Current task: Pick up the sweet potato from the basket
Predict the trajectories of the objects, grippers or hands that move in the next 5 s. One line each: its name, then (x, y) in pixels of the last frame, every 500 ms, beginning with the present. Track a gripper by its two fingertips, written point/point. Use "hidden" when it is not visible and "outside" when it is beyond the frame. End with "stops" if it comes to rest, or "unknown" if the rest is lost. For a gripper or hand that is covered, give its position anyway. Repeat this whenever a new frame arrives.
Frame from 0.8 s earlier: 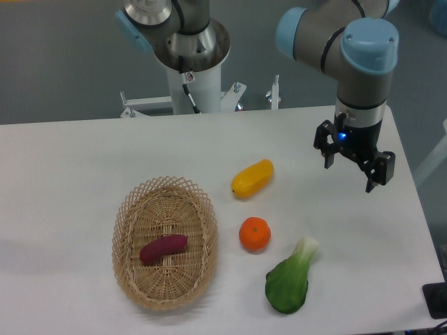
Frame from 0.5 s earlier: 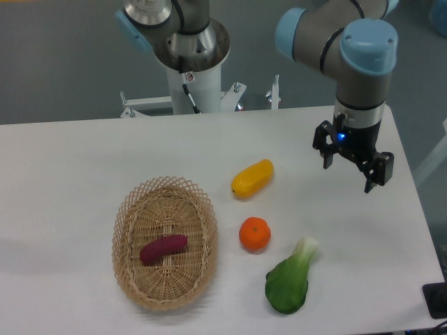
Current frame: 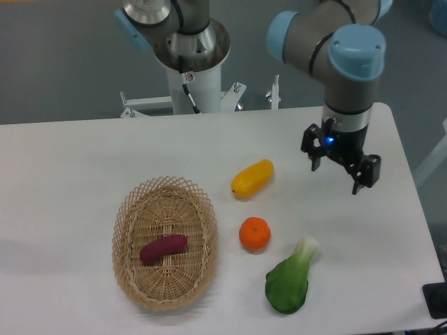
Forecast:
purple sweet potato: (163, 248) (163, 248) (163, 248) (163, 248) (163, 248) (163, 248) (164, 248) (175, 248) (198, 246) (222, 245) (263, 229)
gripper: (359, 190)/(321, 168) (302, 202)/(265, 183) (234, 222)/(198, 203) (200, 236)/(174, 210) (185, 245)/(162, 217) (177, 254)/(156, 226) (177, 254)/(160, 231) (173, 250)/(164, 239) (173, 252)/(164, 241) (227, 248)/(215, 237) (296, 223)/(282, 213)

